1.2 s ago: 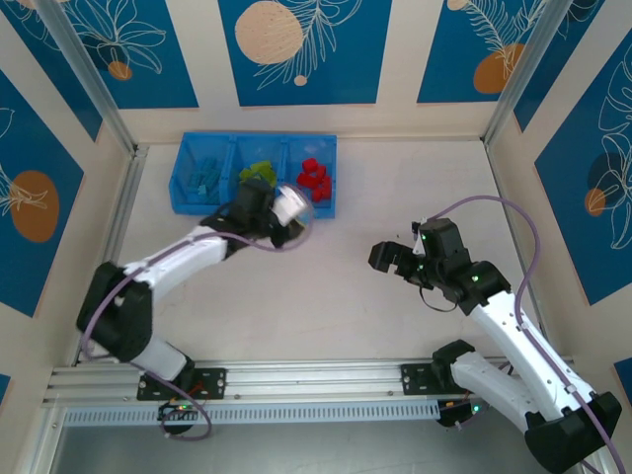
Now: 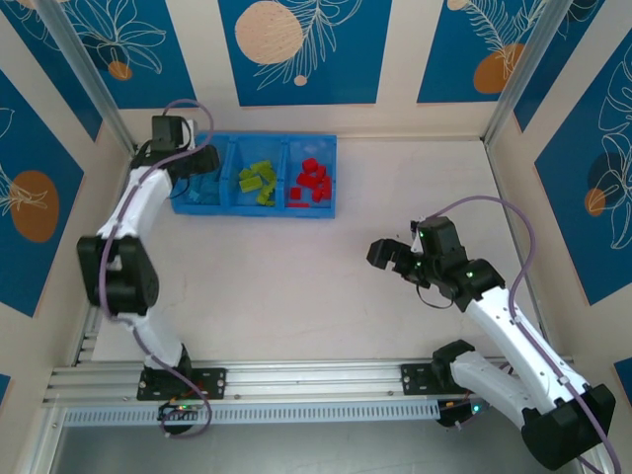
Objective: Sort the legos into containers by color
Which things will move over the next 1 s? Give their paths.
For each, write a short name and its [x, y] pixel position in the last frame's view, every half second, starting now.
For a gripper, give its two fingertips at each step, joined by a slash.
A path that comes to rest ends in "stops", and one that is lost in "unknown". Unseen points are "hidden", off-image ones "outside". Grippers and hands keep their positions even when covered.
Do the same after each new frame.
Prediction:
robot's left gripper: [198, 162]/[215, 159] [200, 217]/[231, 222] [182, 239]/[217, 241]
robot's right gripper: [373, 253]/[403, 266] [403, 231]/[438, 239] [405, 228]/[437, 231]

